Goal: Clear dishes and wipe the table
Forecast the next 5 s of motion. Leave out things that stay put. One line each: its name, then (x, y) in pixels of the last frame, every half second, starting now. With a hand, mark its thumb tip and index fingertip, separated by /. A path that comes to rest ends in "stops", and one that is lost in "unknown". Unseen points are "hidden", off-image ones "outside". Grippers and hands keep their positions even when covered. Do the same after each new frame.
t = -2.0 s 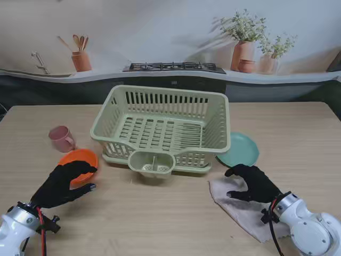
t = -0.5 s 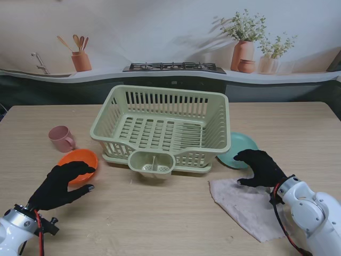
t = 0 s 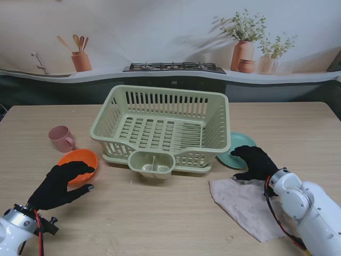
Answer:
teal plate: (237, 150) (237, 150) (237, 150) (237, 149) (238, 144) (242, 140) (250, 138) (257, 130) (252, 118) (233, 110) (215, 102)
right black-gloved robot hand: (233, 177)/(231, 153) (229, 175)/(226, 154) (232, 173)/(226, 154) (236, 167)/(227, 153) (240, 159)/(230, 150) (245, 149)/(237, 142) (252, 143)/(246, 135) (258, 134)/(253, 126) (256, 123)/(250, 114) (242, 114)/(235, 105) (229, 105)/(220, 97)

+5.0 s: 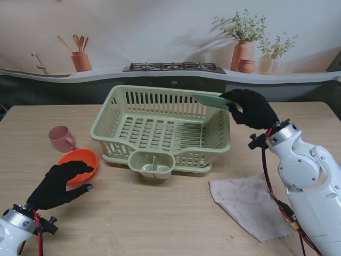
teal plate: (215, 102) (194, 115) (184, 139) (183, 141) (181, 143) (180, 146) (180, 146) (181, 146) (183, 148) stops
right black-gloved robot hand: (229, 105)/(220, 97) (207, 116)/(198, 108) (197, 138)/(188, 131) (191, 138)/(184, 131) (187, 140)/(181, 132) (186, 145)/(181, 136) (187, 147)/(183, 137) (189, 148)/(185, 137) (190, 153)/(185, 139) (192, 153)/(184, 137) (202, 145)/(195, 129)

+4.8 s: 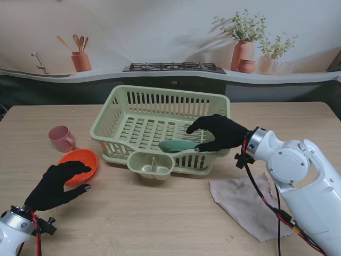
left black-gloved robot hand: (90, 187)/(91, 169) (90, 187)/(91, 169) (90, 187)/(91, 169) (90, 188)/(91, 169) (88, 187)/(88, 169) (77, 187)/(77, 169) (73, 186)/(72, 167) (76, 184)/(74, 165) (80, 185)/(78, 168) (80, 186)/(78, 169) (77, 183)/(77, 169)
right black-gloved robot hand: (196, 149)/(188, 132) (212, 140)/(206, 124) (230, 139)/(226, 123) (239, 147)/(237, 132) (241, 155)/(239, 142) (241, 158)/(240, 145) stops

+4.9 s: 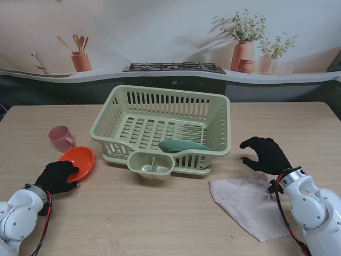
orange bowl: (75, 164) (65, 161) (56, 157) (49, 151) (50, 136) (54, 121) (66, 108) (85, 104) (103, 99) (121, 98) (137, 102)
left black-gloved robot hand: (79, 184)/(78, 170) (71, 179)/(71, 166) (64, 174)/(64, 163) (58, 167)/(58, 157) (58, 152)/(57, 141) (60, 136)/(59, 124) (69, 123)/(68, 110) (86, 117)/(87, 104) (103, 111)/(105, 97) (120, 108)/(123, 94) (136, 111)/(141, 96)

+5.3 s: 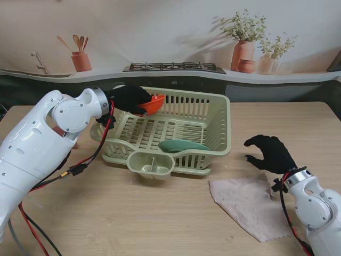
orange bowl: (147, 105) (155, 111) (161, 115) (166, 118) (167, 120) (169, 123) (171, 124) (172, 125) (173, 127) stops
left black-gloved robot hand: (146, 113)/(151, 98) (156, 117)/(160, 102) (163, 119)/(167, 105) (167, 122)/(172, 108) (169, 124)/(174, 110) (171, 127)/(175, 114) (172, 129)/(176, 116) (173, 132)/(177, 119) (177, 133)/(177, 123) (178, 131)/(177, 121) (174, 121)/(174, 113)

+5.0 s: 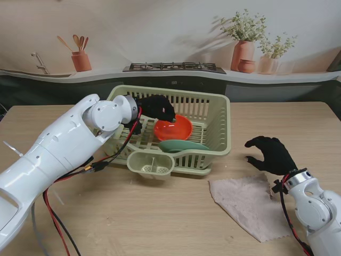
left black-gloved robot hand: (174, 121)/(174, 113) (161, 113)/(163, 108) (131, 106)/(134, 100) (99, 113)/(102, 105) (80, 126)/(81, 116) (71, 140)/(72, 127) (63, 151)/(64, 137) (64, 154)/(64, 140) stops
right black-gloved robot hand: (246, 157)/(245, 146) (245, 158)/(245, 146) (245, 158)/(244, 146) (242, 159)/(241, 148) (240, 160)/(239, 149) (239, 162)/(238, 150) (238, 162)/(238, 151) (237, 163)/(237, 151) stops

